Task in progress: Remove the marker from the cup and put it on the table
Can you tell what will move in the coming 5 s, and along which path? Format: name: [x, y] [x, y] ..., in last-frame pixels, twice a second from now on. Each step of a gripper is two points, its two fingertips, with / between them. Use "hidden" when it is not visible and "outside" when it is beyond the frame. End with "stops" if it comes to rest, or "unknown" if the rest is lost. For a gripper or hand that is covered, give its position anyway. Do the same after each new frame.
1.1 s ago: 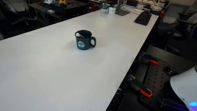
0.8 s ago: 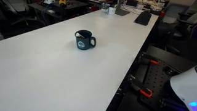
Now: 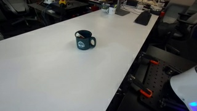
gripper: outside outside outside outside outside outside outside [86, 11]/[67, 7] [87, 20]/[70, 18] [87, 23]/[71, 21] [84, 31]/[69, 32]

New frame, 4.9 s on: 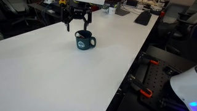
brown Expo marker: [82, 39] [81, 39] [78, 39] [77, 37] [82, 34] [85, 28] [81, 20] [76, 16] [72, 28] [82, 45] [91, 53]
dark green mug: [85, 40] [84, 40] [81, 41] [80, 41] [81, 40] [84, 39] stops
gripper: [84, 30]/[69, 31] [80, 35]/[69, 36] [75, 34]/[70, 35] [73, 30]/[70, 31] [82, 20]/[80, 21] [84, 19]/[82, 21] [79, 9]/[76, 10] outside [71, 15]/[66, 14] [80, 34]/[76, 34] [87, 44]/[84, 46]

